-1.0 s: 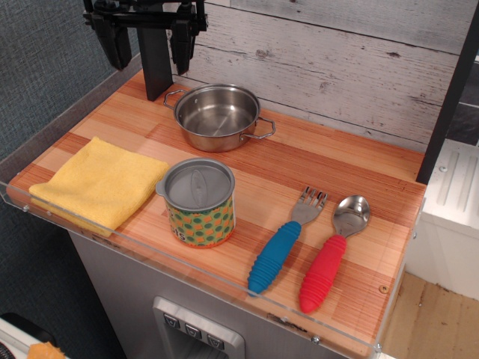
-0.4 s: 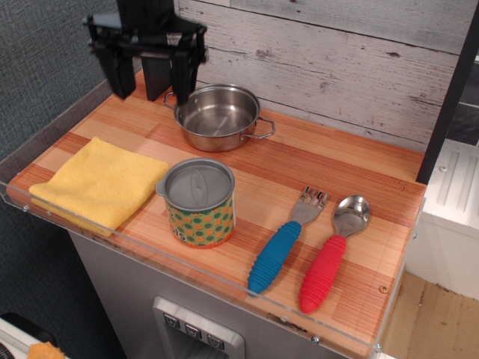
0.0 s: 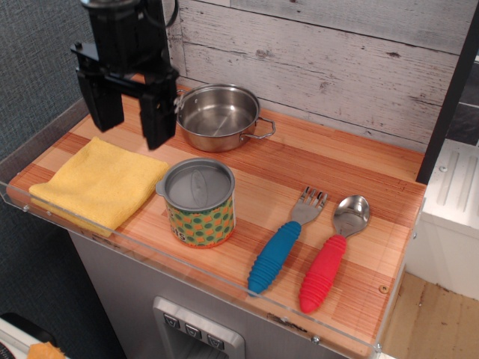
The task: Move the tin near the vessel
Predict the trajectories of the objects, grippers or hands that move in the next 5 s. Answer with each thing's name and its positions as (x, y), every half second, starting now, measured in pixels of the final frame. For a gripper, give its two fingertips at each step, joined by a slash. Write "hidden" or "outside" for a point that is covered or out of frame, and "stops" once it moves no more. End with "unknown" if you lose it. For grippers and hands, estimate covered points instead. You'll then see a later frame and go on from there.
green and orange dotted tin can: (198, 203) (198, 203) (198, 203) (201, 201) (211, 191) (233, 176) (258, 161) (274, 156) (290, 151) (305, 147) (317, 144)
black robot gripper: (109, 129)/(157, 147) (114, 165)/(150, 198) (128, 184)/(159, 218) (139, 187)/(169, 223) (157, 181)/(190, 215) (183, 167)/(217, 199) (212, 147)/(244, 177) (228, 143)/(259, 172) (244, 140)/(275, 169) (258, 135)/(290, 164) (266, 125)/(301, 153)

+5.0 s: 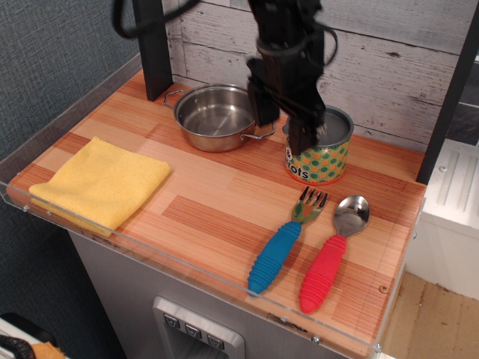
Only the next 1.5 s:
black robot gripper: (266, 125)/(301, 153) (218, 107)/(261, 132) (188, 123)/(241, 146) (192, 147)/(251, 172)

